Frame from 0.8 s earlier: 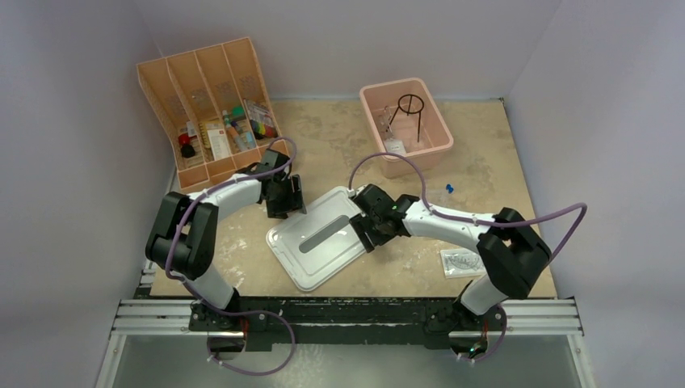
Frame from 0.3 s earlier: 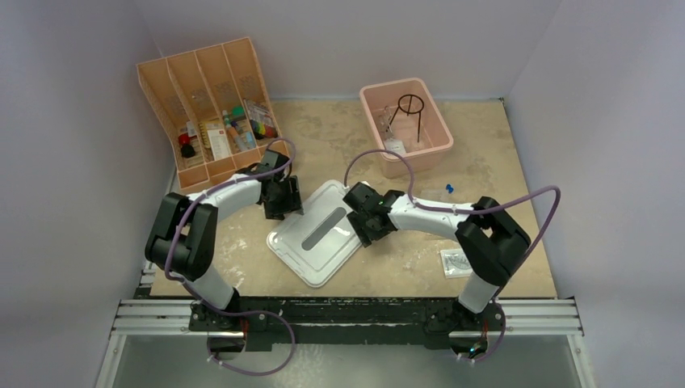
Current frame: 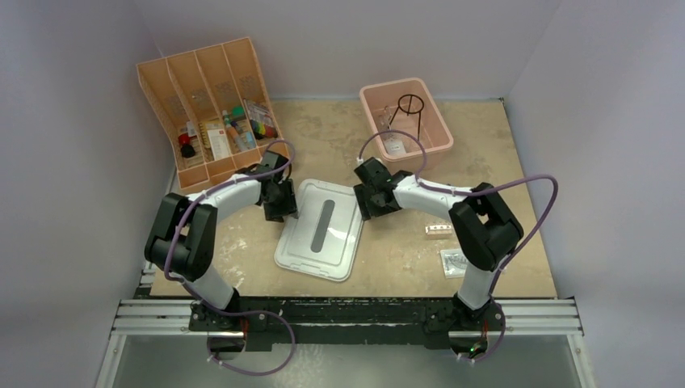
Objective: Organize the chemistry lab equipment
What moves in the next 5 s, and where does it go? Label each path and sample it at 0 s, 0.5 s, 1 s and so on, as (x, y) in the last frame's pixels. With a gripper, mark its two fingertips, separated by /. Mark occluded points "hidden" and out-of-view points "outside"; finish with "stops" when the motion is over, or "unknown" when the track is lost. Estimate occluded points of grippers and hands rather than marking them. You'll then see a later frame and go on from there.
white bin lid with grey strip: (321, 228) (324, 222) (327, 216) (336, 191) (336, 171) (356, 144) (386, 114) (406, 102) (411, 107) (414, 111) (409, 113)
robot's left gripper: (284, 219)/(296, 216) (292, 220)/(294, 220) (295, 217)/(297, 217) (303, 201)/(305, 200) (305, 180)/(307, 179) (305, 170)/(314, 164) (305, 130)/(321, 119) (320, 132)/(333, 121) (346, 134)/(359, 125) (354, 123)/(370, 111) (357, 130)/(375, 119)
robot's right gripper: (367, 217)/(385, 211) (352, 212)/(370, 208) (353, 195)/(373, 194) (349, 198)/(366, 199) (362, 178)/(372, 180) (373, 166)/(375, 166) (417, 122)/(418, 124) (441, 108)/(441, 110) (451, 113)/(450, 115) (450, 122)/(452, 129) (441, 126)/(450, 135)

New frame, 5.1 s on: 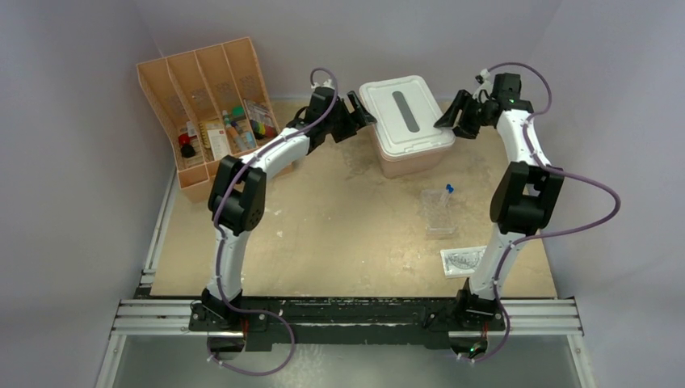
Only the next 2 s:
robot's left gripper: (356, 132)/(375, 121) (356, 135)/(374, 124) (356, 137)/(374, 128) (347, 134)/(368, 127) (279, 139)/(305, 133)
robot's right gripper: (436, 125)/(448, 133) (441, 125)/(457, 131) (443, 134)/(456, 139) (446, 129)/(461, 135) (462, 136)/(487, 146)

